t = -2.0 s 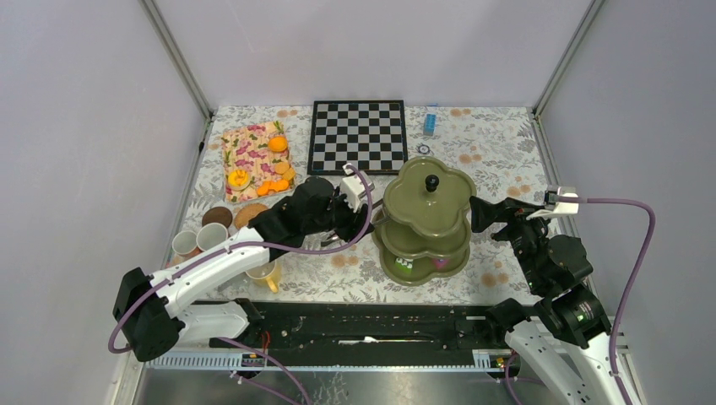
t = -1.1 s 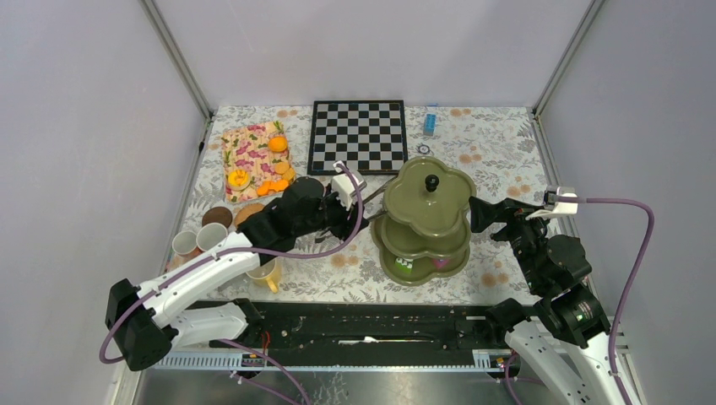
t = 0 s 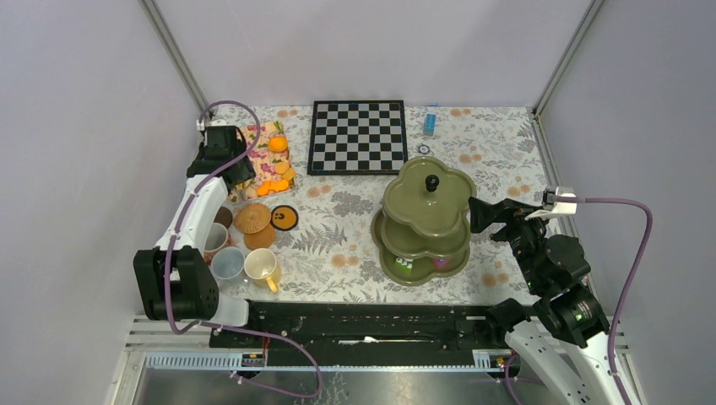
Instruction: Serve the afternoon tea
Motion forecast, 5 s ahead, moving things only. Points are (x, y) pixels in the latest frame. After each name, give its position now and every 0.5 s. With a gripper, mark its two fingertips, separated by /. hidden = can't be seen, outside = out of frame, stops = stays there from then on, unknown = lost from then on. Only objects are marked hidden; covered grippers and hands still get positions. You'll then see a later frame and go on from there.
metal tongs: (237, 185) (240, 188) (243, 188) (245, 192) (246, 194) (270, 186) (309, 216) (331, 236) (360, 252) (398, 261) (411, 248)
yellow glazed doughnut: hidden hidden hidden hidden hidden (294, 156) (334, 191) (363, 218) (409, 243) (444, 252) (454, 231)
robot's left gripper: (231, 179)/(247, 172) (230, 194)/(248, 186) (234, 193)/(251, 186) (235, 195)/(251, 188) (238, 195)/(250, 190) (258, 180)/(270, 178) (312, 210)/(322, 215) (316, 239)/(324, 246) (357, 251)/(363, 260) (394, 256)/(400, 267) (403, 240)/(410, 251)

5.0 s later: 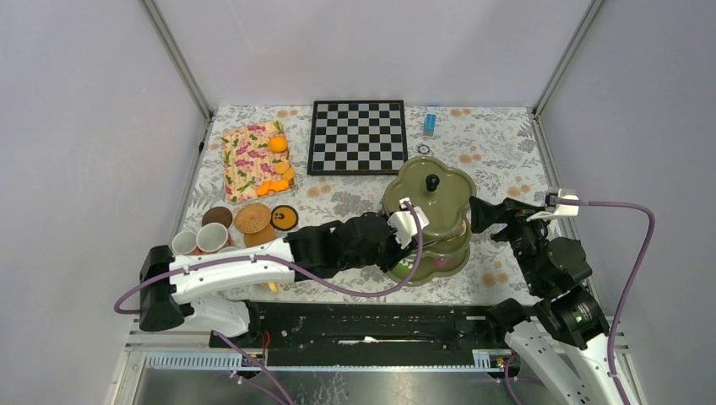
metal tongs: (412, 247) (412, 248) (408, 251) (379, 240) (334, 219) (295, 195) (261, 169) (256, 160) (258, 158) (258, 157) (265, 158)
round orange tart: (277, 143) (277, 143) (277, 143) (277, 143) (277, 143) (277, 143) (277, 143) (277, 143) (277, 143) (278, 141) (293, 137)
robot's left gripper: (404, 240)/(411, 251) (402, 243)/(411, 258) (400, 240)/(411, 258) (382, 245)/(392, 264) (337, 241)/(348, 255) (264, 180)/(280, 180) (250, 163)/(264, 157) (260, 159)/(272, 152) (264, 158)/(270, 154) stops

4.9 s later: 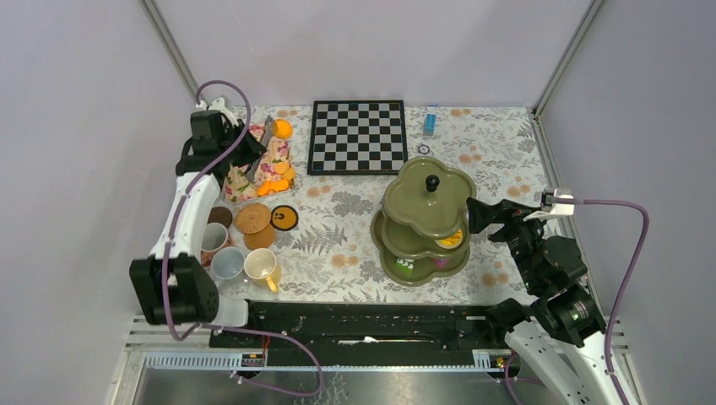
metal tongs: (257, 151) (321, 204) (341, 233) (350, 232) (348, 230) (325, 211) (272, 184) (267, 177) (281, 174) (293, 176) (292, 179)
round orange tart: (282, 129) (371, 191) (398, 234) stops
robot's left gripper: (261, 149)/(265, 148) (321, 205)/(324, 205) (348, 236)/(350, 237) (357, 232)/(360, 233) (350, 230)/(358, 233) (328, 215)/(336, 217) (264, 185)/(275, 184) (262, 181)/(274, 179) (279, 174)/(292, 175) (284, 180)/(299, 182) (285, 182)/(297, 184)

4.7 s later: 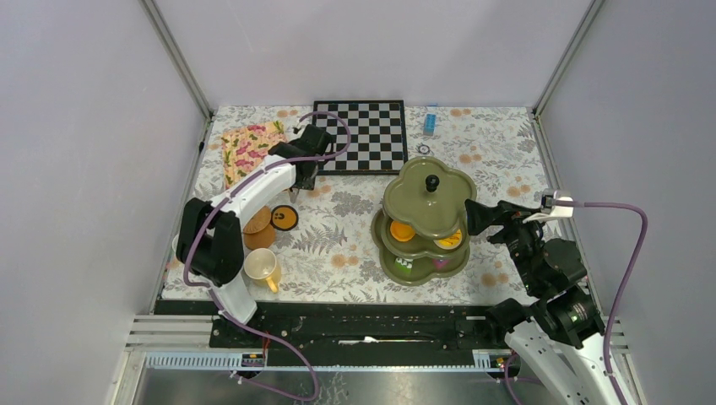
metal tongs: (298, 177) (287, 182) (278, 185) (270, 188) (258, 178) (260, 176) (263, 175) (263, 176) (266, 171) stops
robot's left gripper: (285, 183)/(300, 184) (278, 181)/(290, 182) (264, 183)/(279, 183) (260, 189)/(276, 187) (250, 183)/(264, 176) (259, 179)/(270, 172) (265, 179)/(277, 173) (257, 181)/(270, 175) (266, 174)/(280, 171) (262, 173)/(276, 170) (265, 178)/(279, 175)

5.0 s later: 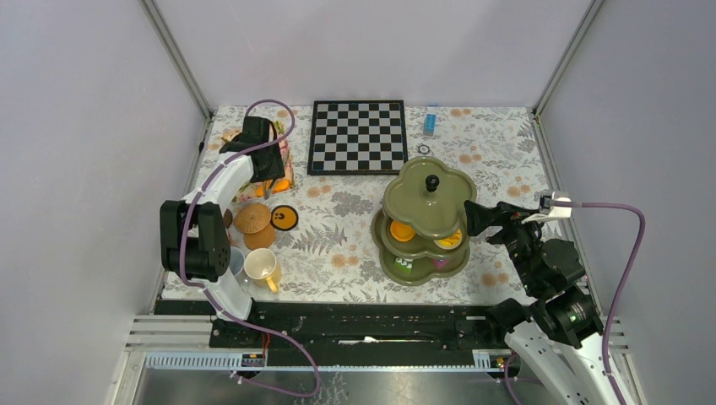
metal tongs: (270, 173) (266, 167) (268, 150) (349, 168) (371, 179) (380, 187) (374, 182) (319, 164) (257, 156) (261, 180) (260, 178)
round biscuit: hidden hidden (282, 116) (385, 143) (412, 158) (422, 170) (421, 173) stops
robot's left gripper: (265, 178)/(279, 175) (266, 175)/(277, 174) (263, 146)/(273, 145) (352, 167)/(361, 174) (372, 182)/(380, 190) (374, 185)/(383, 195) (373, 183)/(384, 196) (331, 151)/(347, 160) (240, 156)/(258, 153) (254, 187)/(271, 184) (253, 187)/(269, 182)

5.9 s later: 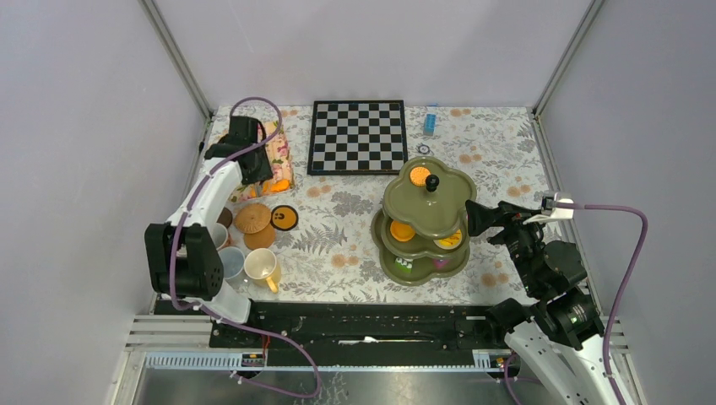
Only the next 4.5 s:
metal tongs: (260, 175) (318, 155) (378, 183) (402, 223) (394, 222) (391, 219) (367, 181) (279, 143) (242, 187) (248, 194)
rectangular biscuit: hidden hidden (422, 160) (452, 211) (440, 210) (434, 213) stops
robot's left gripper: (258, 179)/(268, 176) (305, 132)/(316, 134) (375, 181)/(381, 191) (398, 223)/(403, 234) (385, 218)/(391, 229) (383, 215)/(393, 232) (367, 176)/(380, 192) (258, 139)/(276, 137) (244, 197)/(260, 191) (246, 198)/(262, 191)
robot's right gripper: (467, 199)/(497, 200) (468, 199)/(499, 200) (488, 198)/(519, 202) (499, 197)/(530, 203) (499, 197)/(530, 203) (498, 197)/(529, 203) (496, 197)/(527, 203) stops

